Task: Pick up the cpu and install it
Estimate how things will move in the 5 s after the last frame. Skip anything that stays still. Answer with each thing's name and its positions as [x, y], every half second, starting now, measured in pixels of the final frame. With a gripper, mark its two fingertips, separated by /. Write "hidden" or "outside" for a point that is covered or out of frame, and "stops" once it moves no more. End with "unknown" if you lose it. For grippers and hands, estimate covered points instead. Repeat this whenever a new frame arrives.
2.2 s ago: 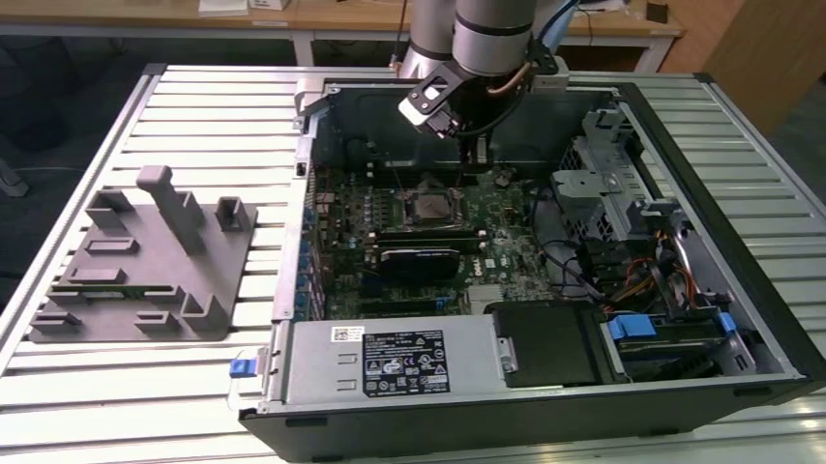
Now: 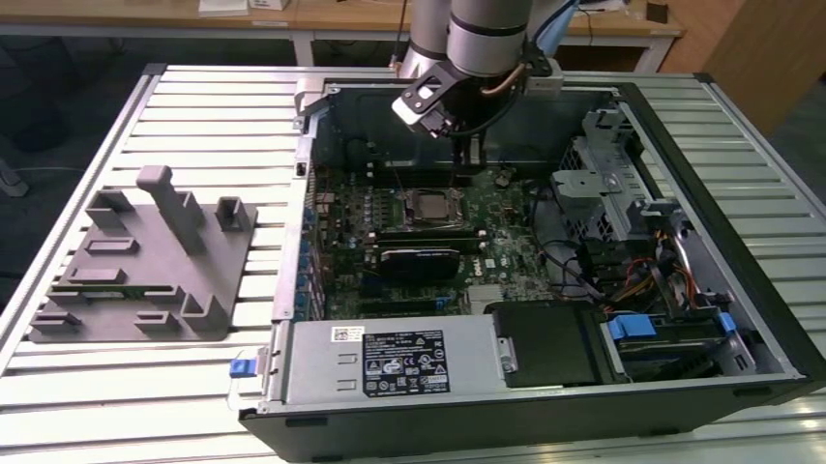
gripper: [458, 185]/[458, 184] [455, 186]/[455, 186] [451, 188]/[451, 188] [447, 190]/[447, 190] [442, 191]/[442, 191] stops

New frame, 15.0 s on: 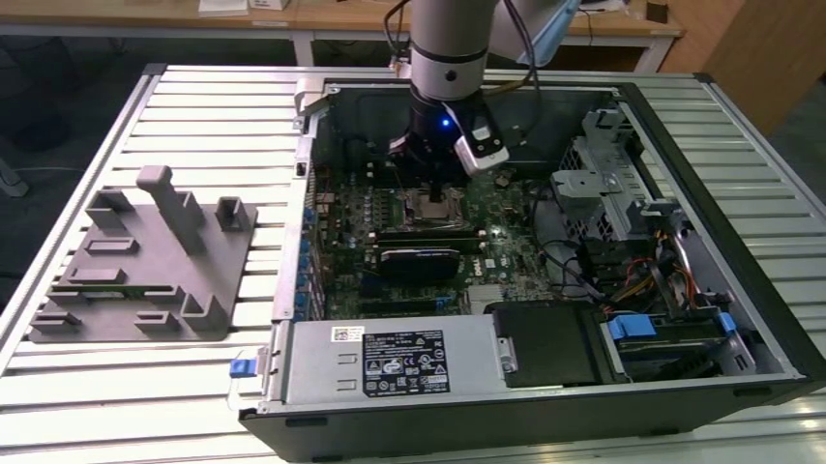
gripper: [434, 198]/[433, 198] [427, 199]/[426, 199] [422, 201]/[421, 201] [417, 202]/[417, 202] [415, 204]/[414, 204] stops

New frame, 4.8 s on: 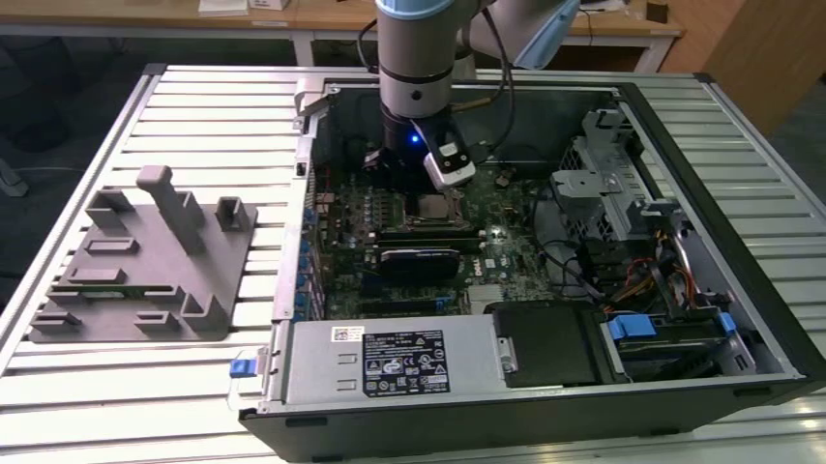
metal CPU socket lever: [404, 211] [403, 211] [403, 211] [403, 211] [402, 210] [401, 206] [399, 198] [398, 192] [397, 187] stops

